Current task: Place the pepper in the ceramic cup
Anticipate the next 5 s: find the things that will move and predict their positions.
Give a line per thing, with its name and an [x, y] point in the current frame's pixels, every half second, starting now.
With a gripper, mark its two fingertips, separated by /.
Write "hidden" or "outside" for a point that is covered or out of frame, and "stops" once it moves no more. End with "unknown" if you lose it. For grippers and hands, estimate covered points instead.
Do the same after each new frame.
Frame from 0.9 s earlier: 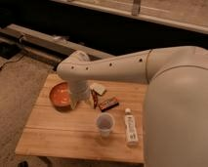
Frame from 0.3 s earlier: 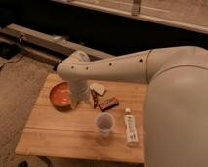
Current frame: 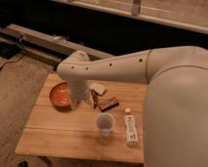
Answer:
robot's right gripper: [73, 110]/[94, 108] [73, 110]/[94, 108] [73, 110]/[94, 108] [73, 110]/[94, 108] [74, 108]/[94, 106] [80, 98]/[98, 96] [81, 98]/[96, 96] [85, 98]/[100, 96] [86, 100]/[101, 98] [89, 100]/[98, 99] [92, 96]/[93, 96]

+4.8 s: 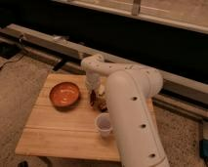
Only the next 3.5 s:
dried red pepper: [93, 97] [94, 97] [95, 96] [101, 108] [102, 114] [105, 115] [106, 117] [105, 124]
robot's right gripper: [92, 98]/[94, 98] [91, 92]/[93, 91] [95, 93]/[97, 93] [102, 103]/[104, 103] [103, 109]/[106, 109] [99, 110]/[114, 111] [96, 110]/[119, 110] [94, 108]/[117, 108]

